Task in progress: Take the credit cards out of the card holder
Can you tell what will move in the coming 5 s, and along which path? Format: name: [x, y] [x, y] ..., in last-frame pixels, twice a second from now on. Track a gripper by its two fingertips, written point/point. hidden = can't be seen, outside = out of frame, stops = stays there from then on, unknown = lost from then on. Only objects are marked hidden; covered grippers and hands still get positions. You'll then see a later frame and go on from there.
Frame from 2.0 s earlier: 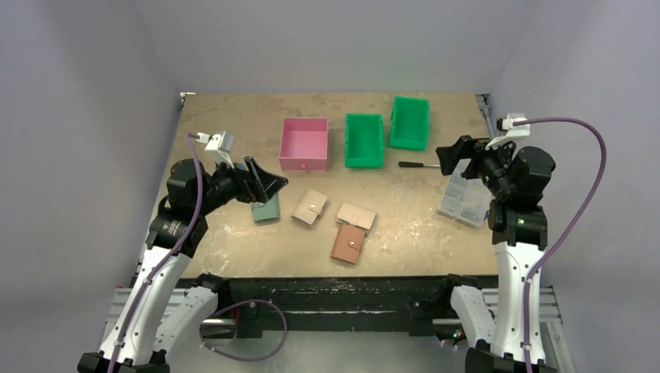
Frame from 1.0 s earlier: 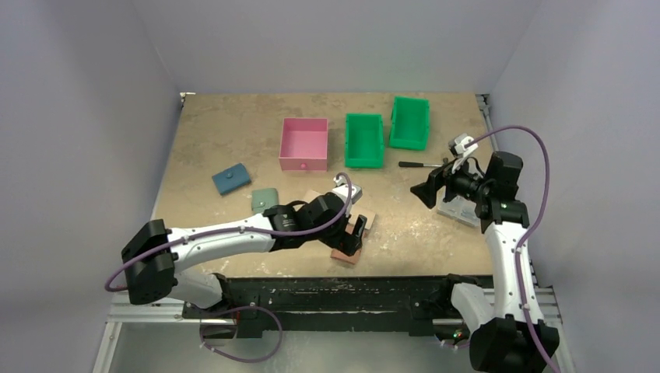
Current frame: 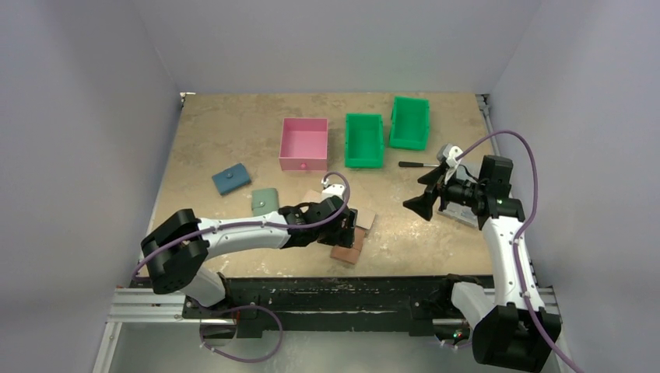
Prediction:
brown leather card holder: [348, 244] [348, 244] [348, 244] [348, 244] [348, 244] [349, 244] [351, 243] [347, 238] [360, 208] [350, 230] [348, 247]
beige card holder: [356, 215] [356, 215] [356, 215] [356, 215] [356, 215] [356, 215] [358, 213] [358, 212] [366, 181] stops
left gripper: [349, 246]/[356, 215] [350, 252]/[356, 219] [353, 245]/[349, 213] [352, 245]/[346, 213] [348, 242]/[341, 210] [350, 239]/[342, 212] [345, 236]/[342, 227] [339, 233]/[340, 227] [351, 205]/[353, 199] [341, 227]/[343, 221] [339, 244]/[342, 238]
right gripper: [404, 205]/[419, 180] [402, 206]/[416, 182] [402, 206]/[416, 182] [401, 206]/[415, 182] [400, 207]/[414, 183] [399, 208]/[411, 183] [396, 211]/[407, 186] [380, 227]/[385, 200] [378, 227]/[383, 200] [367, 238]/[368, 213] [357, 244]/[355, 228]

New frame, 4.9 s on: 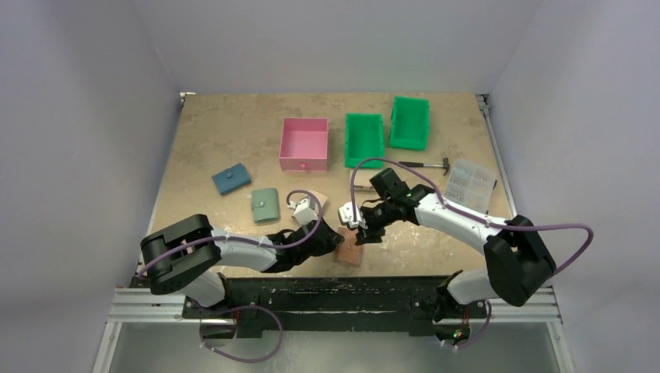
brown leather card holder: [349, 247] [346, 248] [345, 248] [345, 247] [344, 246] [341, 244] [337, 241] [339, 237] [345, 235] stops
left gripper: [339, 244]/[342, 238] [336, 245]/[338, 239] [335, 245]/[337, 239] [334, 244]/[336, 239] [332, 242]/[334, 237] [328, 242]/[329, 237] [325, 240]/[327, 235] [329, 237]/[324, 227] [338, 242]/[319, 217] [347, 255]/[342, 229] [347, 241]/[351, 225]
right gripper: [358, 243]/[356, 228] [354, 246]/[351, 232] [351, 249]/[348, 235] [349, 249]/[345, 236] [345, 246]/[342, 236] [341, 244]/[339, 236] [347, 238]/[345, 232] [361, 231]/[357, 227] [366, 228]/[361, 224] stops

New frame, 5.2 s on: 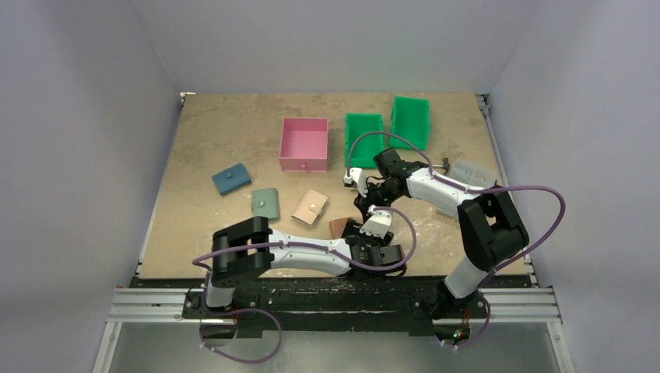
left gripper: [347, 234]/[355, 223] [347, 233]/[354, 223] [347, 231]/[354, 222] [348, 230]/[354, 222] [348, 232]/[354, 224] [344, 231]/[348, 225] [335, 227]/[338, 222] [326, 227]/[329, 222] [321, 230]/[324, 225] [314, 238]/[316, 233] [309, 247]/[308, 241]
right gripper: [368, 225]/[364, 222] [368, 225]/[364, 222] [368, 225]/[364, 222] [368, 225]/[364, 222] [368, 226]/[364, 223] [368, 227]/[364, 224] [367, 234]/[363, 231] [364, 241]/[360, 238] [364, 240]/[360, 237] [368, 235]/[364, 232] [377, 230]/[373, 227]

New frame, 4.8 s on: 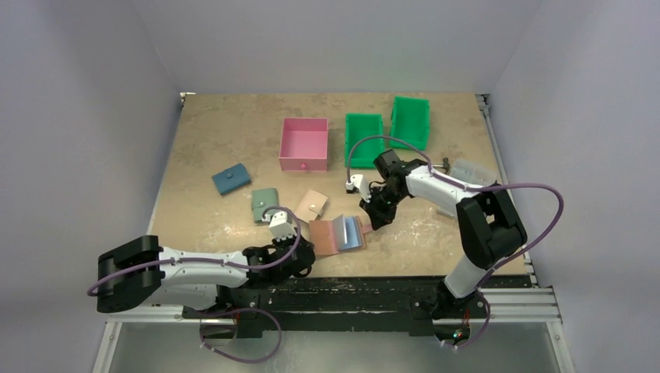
left gripper: [307, 246]/[308, 241] [312, 247]/[308, 239] [327, 240]/[308, 220] [365, 225]/[328, 209] [385, 223]/[346, 209] [379, 224]/[352, 214] [355, 227]/[338, 219] [331, 231]/[318, 223] [331, 235]/[315, 213] [342, 237]/[329, 217] [352, 239]/[343, 222]
right gripper: [375, 230]/[371, 227] [380, 231]/[376, 227] [378, 232]/[371, 214] [389, 217]/[384, 194] [397, 209]/[394, 185] [399, 208]/[395, 183] [396, 208]/[395, 183] [389, 211]/[391, 187] [372, 226]/[372, 203] [366, 226]/[365, 202] [361, 226]/[360, 201]

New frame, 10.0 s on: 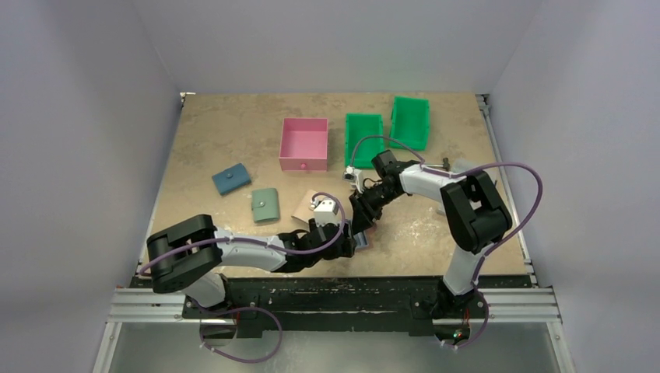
left gripper: [354, 245]/[348, 225] [357, 244]/[351, 226] [351, 244]/[348, 229] [349, 243]/[345, 228] [344, 244]/[339, 229] [339, 245]/[333, 230] [332, 246]/[327, 229] [326, 247]/[319, 229] [324, 244]/[310, 224] [331, 238]/[306, 215] [338, 243]/[319, 219]

